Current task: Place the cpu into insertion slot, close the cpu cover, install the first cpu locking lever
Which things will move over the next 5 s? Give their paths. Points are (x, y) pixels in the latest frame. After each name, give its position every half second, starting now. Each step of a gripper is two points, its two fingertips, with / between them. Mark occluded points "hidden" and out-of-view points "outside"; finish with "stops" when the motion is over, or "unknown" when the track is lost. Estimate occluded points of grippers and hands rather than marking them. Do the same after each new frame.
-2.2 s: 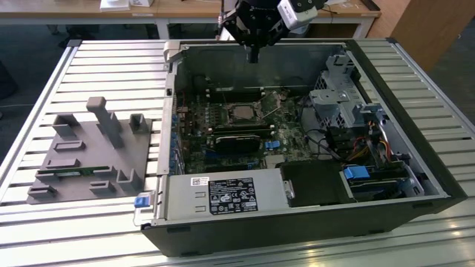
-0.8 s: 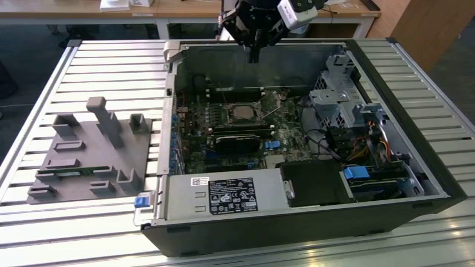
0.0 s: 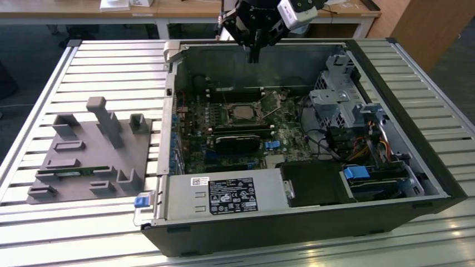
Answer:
gripper: (254, 66)/(250, 66) (254, 66)/(250, 66) (252, 66)/(252, 66) (253, 67)/(253, 67) (253, 68)/(253, 67) (254, 69)/(253, 69) (253, 72)/(253, 72) (253, 75)/(253, 75) (254, 78)/(253, 78) (254, 79)/(253, 79) (258, 79)/(258, 79)

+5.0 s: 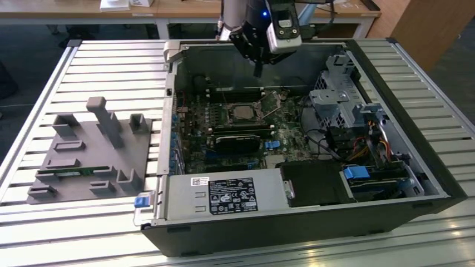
gripper: (258, 79)/(258, 79) (261, 81)/(260, 81) (261, 85)/(261, 85) (263, 85)/(263, 85) (265, 87)/(265, 87) (266, 90)/(265, 90) (270, 93)/(270, 93) (273, 94)/(273, 94) (275, 96)/(275, 96) (277, 96)/(277, 96) (279, 98)/(279, 98)

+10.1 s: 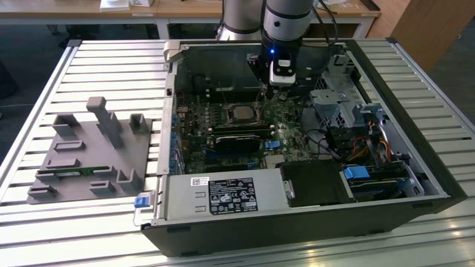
metal CPU locking lever: (264, 108) (262, 107) (260, 107) (259, 107) (259, 107) (257, 107) (255, 108) (253, 109) (251, 111) (249, 113) (248, 114)
gripper: (269, 100)/(269, 100) (266, 100)/(266, 100) (263, 101)/(263, 101) (262, 102)/(262, 102) (261, 103)/(261, 103) (260, 103)/(259, 103) (256, 106)/(255, 105) (252, 106)/(252, 106) (245, 108)/(245, 107) (243, 110)/(243, 110) (241, 111)/(241, 111)

